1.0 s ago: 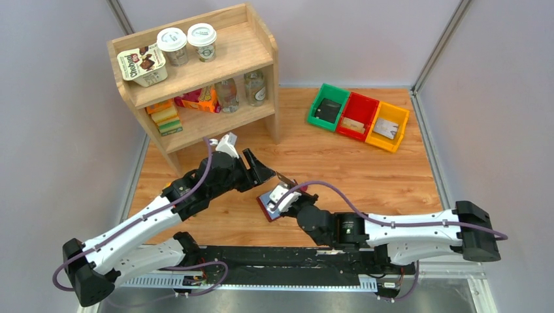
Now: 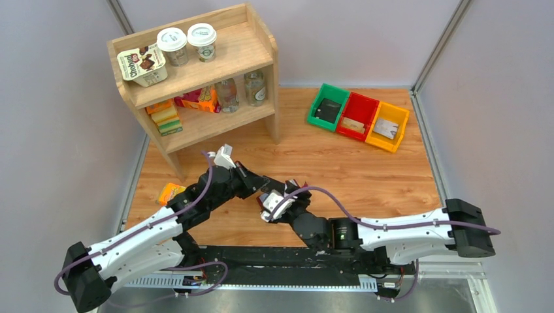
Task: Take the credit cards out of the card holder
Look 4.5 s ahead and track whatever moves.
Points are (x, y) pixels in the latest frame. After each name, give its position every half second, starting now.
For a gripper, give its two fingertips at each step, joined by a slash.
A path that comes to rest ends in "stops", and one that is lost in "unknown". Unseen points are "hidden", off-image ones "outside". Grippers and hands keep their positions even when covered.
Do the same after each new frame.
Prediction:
black credit card: (274, 186) (276, 182) (279, 177) (282, 170) (322, 113) (326, 110) stops
robot's left gripper: (268, 179)/(268, 179) (264, 177)/(264, 177) (271, 171)/(271, 171) (263, 173)/(266, 170) (197, 172)/(213, 165) (159, 188)/(180, 181) (153, 190)/(174, 182) stops
robot's right gripper: (274, 197)/(287, 182) (293, 178)/(310, 171) (285, 182)/(289, 181) (291, 172)/(291, 172) (327, 115)/(327, 115) (330, 108)/(330, 108) (326, 110)/(335, 116) (360, 90)/(386, 100) (416, 137)/(447, 148) (403, 162)/(434, 171)

